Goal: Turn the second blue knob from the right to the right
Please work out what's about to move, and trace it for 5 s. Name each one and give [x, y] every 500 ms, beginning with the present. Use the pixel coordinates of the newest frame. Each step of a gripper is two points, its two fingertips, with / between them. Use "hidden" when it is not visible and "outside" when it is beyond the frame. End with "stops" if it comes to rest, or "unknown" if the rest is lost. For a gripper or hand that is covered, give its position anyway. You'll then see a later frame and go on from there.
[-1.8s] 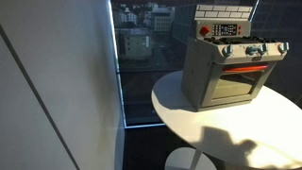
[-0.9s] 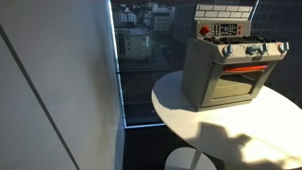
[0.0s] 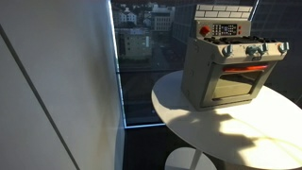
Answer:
gripper: outside outside/[295, 32] outside/[292, 34] [300, 39]/[281, 38] [294, 40]/[276, 39] [287, 42]/[269, 41] [283, 43]/[266, 43] [279, 46]/[264, 46] [277, 47]/[263, 47] [276, 48]/[262, 47] [274, 48]/[261, 47]

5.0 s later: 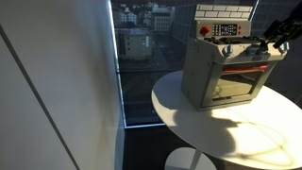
gripper: [274, 48]/[261, 47] [272, 48]/[261, 47] [270, 49]/[262, 48] [269, 49]/[262, 48] [267, 49]/[263, 49] stops

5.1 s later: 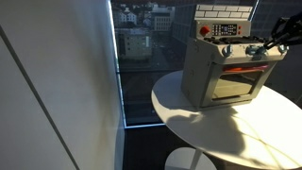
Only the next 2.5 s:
gripper: [266, 49]/[263, 47] [276, 43]/[265, 32] [296, 42]/[277, 28] outside outside outside

